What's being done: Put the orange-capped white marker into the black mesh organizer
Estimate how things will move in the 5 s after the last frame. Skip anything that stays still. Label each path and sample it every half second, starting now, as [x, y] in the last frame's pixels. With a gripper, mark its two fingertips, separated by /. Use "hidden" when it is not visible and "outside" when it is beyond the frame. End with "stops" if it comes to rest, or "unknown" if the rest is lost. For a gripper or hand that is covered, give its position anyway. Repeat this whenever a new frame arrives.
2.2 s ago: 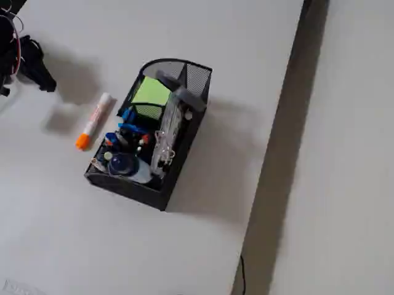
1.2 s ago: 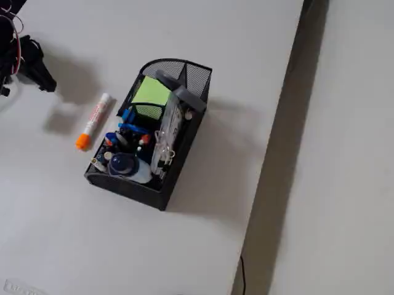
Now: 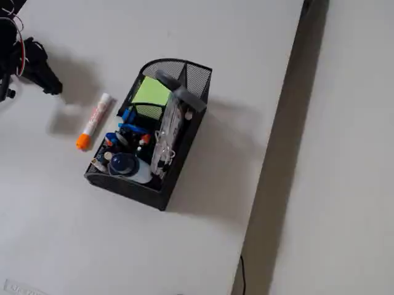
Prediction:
orange-capped white marker: [94, 122] [92, 121] [89, 121] [86, 114] [84, 84] [86, 59] [102, 71] [121, 91] [137, 108] [139, 115] [140, 118]
black robot gripper: [61, 90]/[57, 93] [73, 102]/[65, 103] [86, 114]/[74, 112] [96, 116]/[80, 114] [94, 80]/[74, 83] [100, 57]/[89, 71] [116, 63]/[102, 85] [134, 75]/[114, 104] [139, 78]/[115, 113] [92, 41]/[76, 77] [68, 43]/[56, 70]

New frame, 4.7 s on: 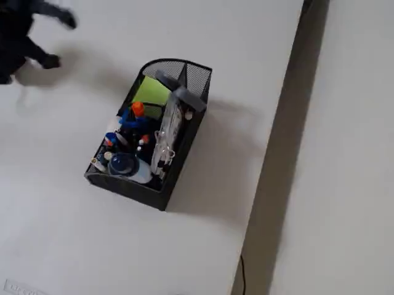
black robot gripper: [74, 26]/[60, 62] [64, 53]/[54, 75] [54, 80]/[48, 89] [50, 91]/[46, 94] stops

